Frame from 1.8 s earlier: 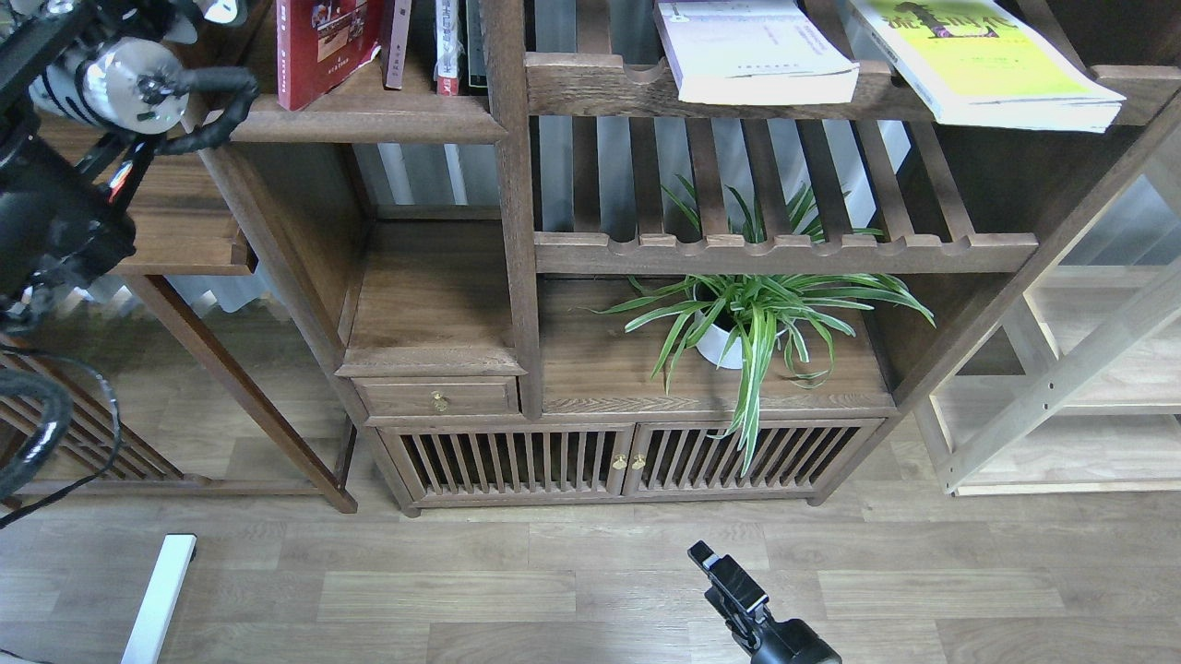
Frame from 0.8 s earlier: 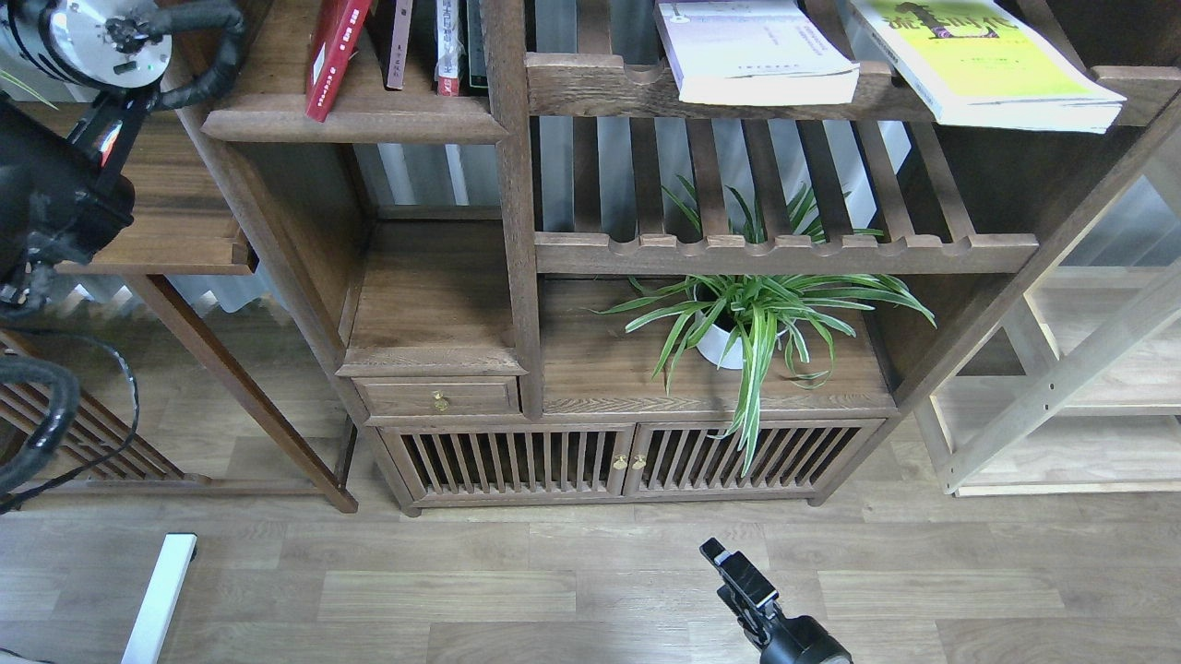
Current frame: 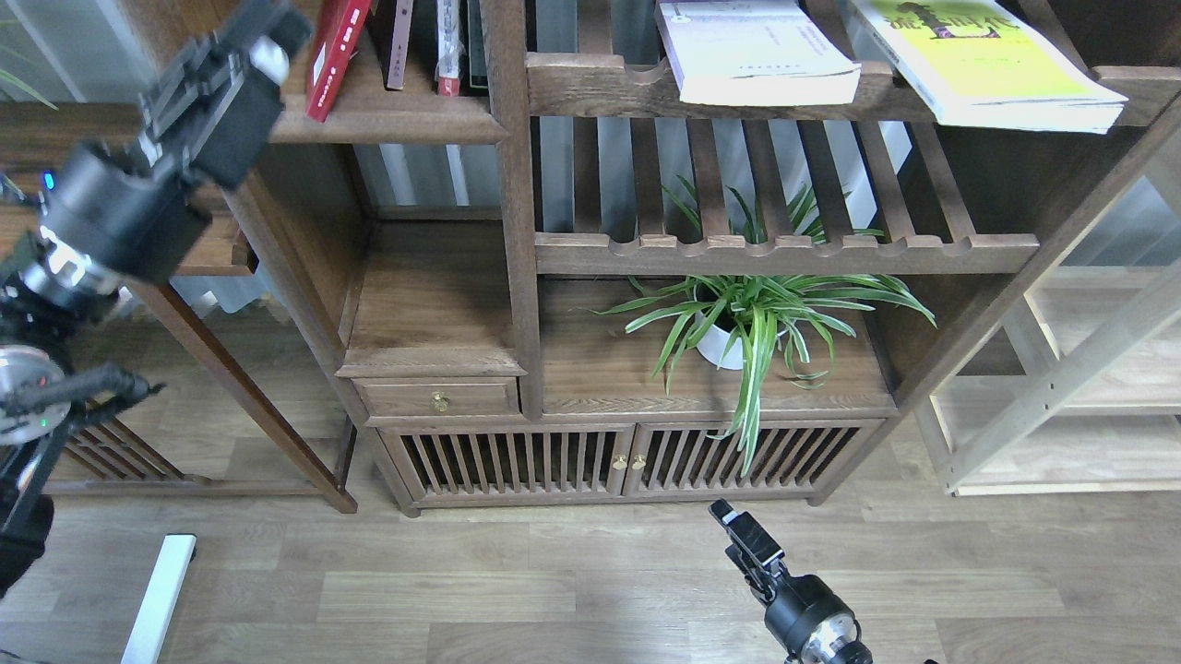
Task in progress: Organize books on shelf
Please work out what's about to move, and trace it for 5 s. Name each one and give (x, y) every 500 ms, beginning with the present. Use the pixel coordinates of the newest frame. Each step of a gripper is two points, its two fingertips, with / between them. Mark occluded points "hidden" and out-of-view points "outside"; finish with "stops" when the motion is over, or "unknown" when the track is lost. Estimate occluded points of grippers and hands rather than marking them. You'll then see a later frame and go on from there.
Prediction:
robot's left gripper: outside/(342, 87) (263, 236)/(361, 275) (336, 365)/(412, 398) (355, 358)/(424, 394) stops
robot's right gripper: (759, 509)/(703, 550) (814, 483)/(758, 526) (1011, 342)/(929, 369) (1000, 311)/(914, 342) (1033, 195)/(934, 216) (1006, 141)/(909, 157) (1022, 108)/(923, 123) (1041, 99)/(941, 113) (1037, 99)/(940, 112) (1042, 98)/(949, 110) (1028, 73)/(960, 81)

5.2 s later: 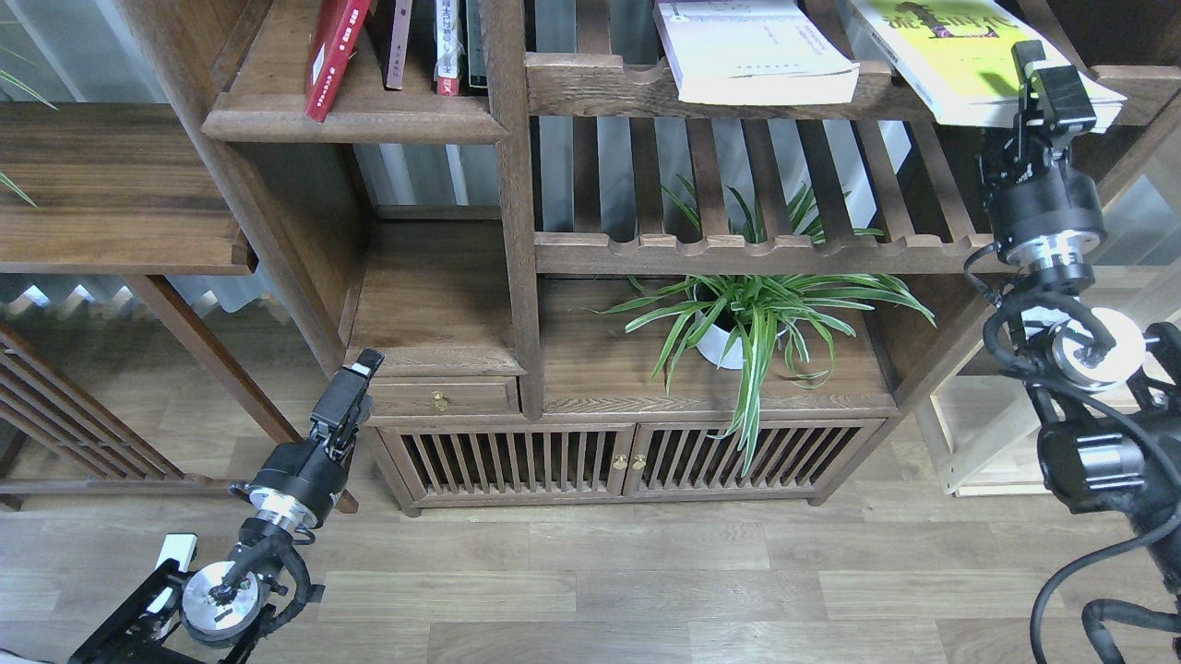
yellow-green book: (978, 50) (984, 88) (994, 136) (969, 248) (842, 446) (648, 488) (584, 498) (576, 500) (558, 486) (494, 434) (406, 324)
robot's left gripper: (346, 357)/(415, 393) (339, 357)/(408, 392) (341, 352)/(410, 387) (364, 368)/(430, 406) (448, 444)/(503, 494) (532, 490)/(581, 544) (547, 484)/(581, 523) (559, 506)/(562, 510) (552, 486)/(552, 486) (481, 455)/(481, 455) (395, 356)/(395, 356)
robot's right gripper: (1021, 75)/(974, 81) (1005, 95)/(980, 98) (999, 189)/(983, 191) (969, 323)/(956, 325) (867, 496)/(857, 501) (676, 515)/(668, 521) (619, 533)/(610, 541) (622, 532)/(612, 541) (668, 515)/(617, 562) (798, 506)/(740, 549) (815, 469)/(757, 509)

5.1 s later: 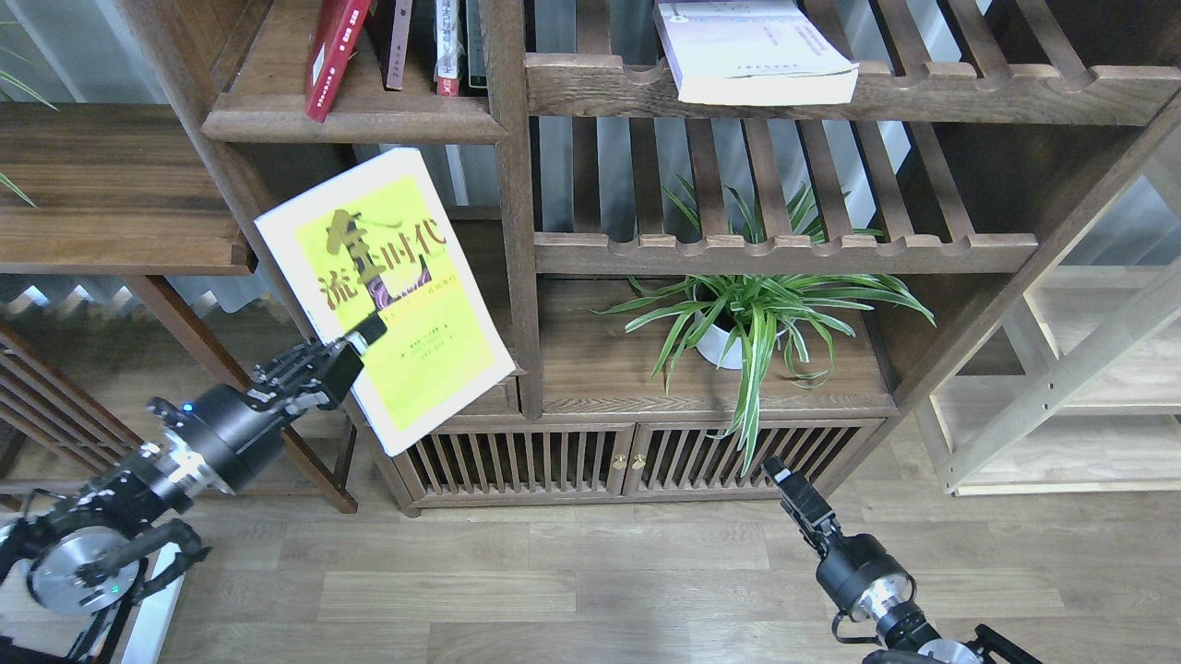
yellow-green book: (386, 299) (248, 209) (176, 170) (180, 90) (199, 38) (199, 42) (155, 82) (131, 64) (112, 29) (141, 19) (173, 12)
robot's left gripper: (385, 326)/(385, 326) (265, 251)/(265, 251) (194, 224)/(194, 224) (195, 117)/(195, 117) (189, 55)/(189, 55) (219, 62)/(219, 62) (130, 94)/(130, 94) (110, 63)/(110, 63) (70, 7)/(70, 7) outside outside
robot's right gripper: (814, 464)/(756, 504) (803, 451)/(746, 491) (797, 452)/(740, 492) (792, 454)/(736, 494) (795, 458)/(738, 498) (802, 474)/(745, 513) (796, 481)/(740, 522) (798, 485)/(742, 525) stops

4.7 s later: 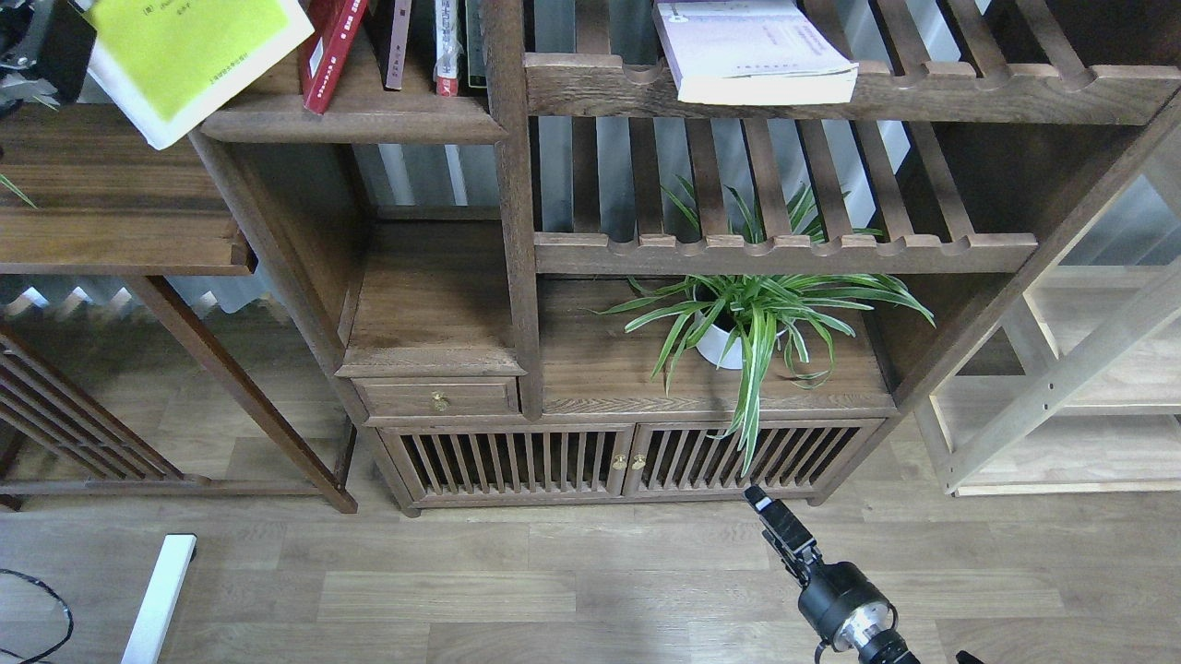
yellow-green book: (162, 11) (188, 13) (228, 12) (251, 11) (211, 17) (227, 15) (252, 9) (265, 4) (267, 2) (299, 5) (310, 15)
robot's right gripper: (795, 492)/(738, 533) (801, 493)/(744, 533) (802, 501)/(744, 541) (815, 517)/(758, 556) (822, 515)/(764, 555) (827, 531)/(769, 570) (839, 554)/(781, 594) (850, 575)/(792, 616) (858, 607)/(800, 648) (871, 635)/outside (889, 644)/outside

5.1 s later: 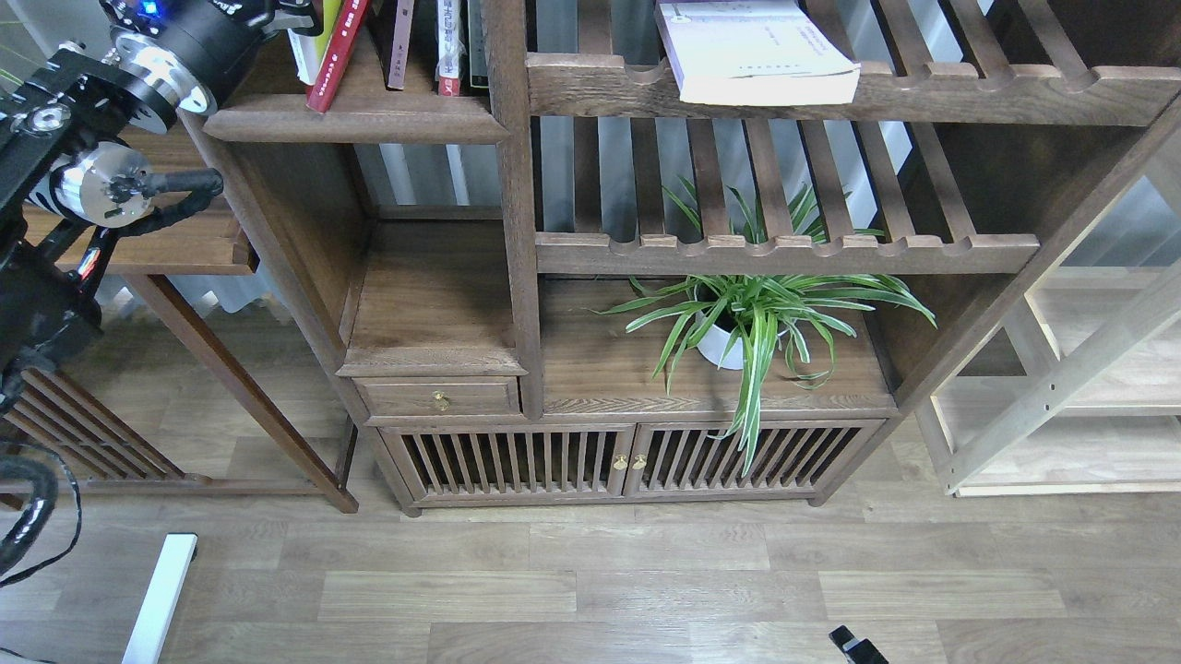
yellow-green book: (310, 18) (281, 38) (278, 44) stops
robot's left gripper: outside outside outside outside outside/(235, 16) (233, 256)/(318, 297) (332, 389)/(398, 426) (321, 397)/(386, 435) (317, 409)/(379, 448) (325, 370)/(388, 411) (362, 274)/(423, 329)
robot's right gripper: (887, 644)/outside (886, 644)/outside (885, 646)/outside (878, 616)/(818, 655) (824, 488)/(766, 529) (780, 347)/(714, 392) (816, 132)/(731, 164) (815, 147)/(730, 183) (778, 120)/(692, 156) (783, 99)/(697, 135) (787, 95)/(700, 131)

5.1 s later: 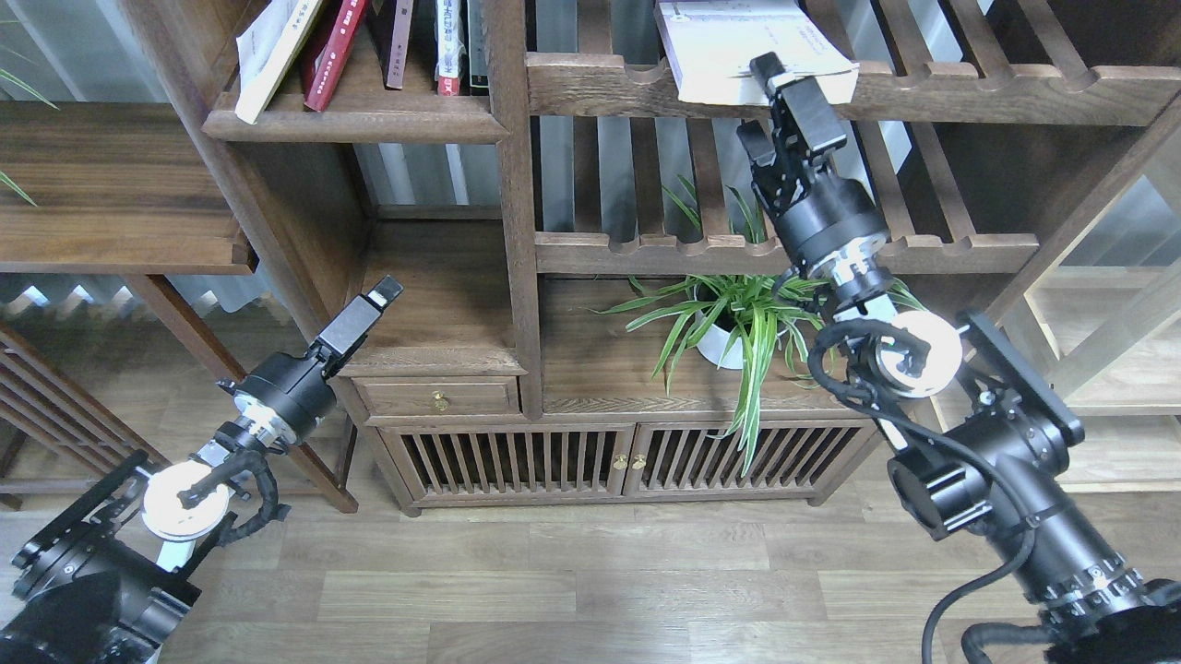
white book: (751, 39) (751, 39) (751, 39) (749, 37) (756, 41) (766, 71) (787, 174) (755, 269) (678, 310) (586, 324) (545, 357)
robot's left gripper: (364, 273)/(424, 329) (385, 248)/(444, 307) (379, 255)/(438, 314) (373, 259)/(432, 317) (366, 269)/(425, 326) (361, 273)/(420, 330) (389, 272)/(447, 328) (462, 212)/(524, 270) (437, 295)/(494, 354) (467, 331)/(517, 384) (489, 345)/(534, 396)
robot's right gripper: (795, 83)/(707, 118) (798, 71)/(711, 105) (795, 58)/(731, 80) (783, 59)/(744, 71) (767, 73)/(759, 75) (794, 107)/(790, 109) (811, 233)/(807, 235) (796, 303)/(793, 305) (701, 349)/(698, 352) (616, 357)/(613, 360) (583, 391)/(580, 395)

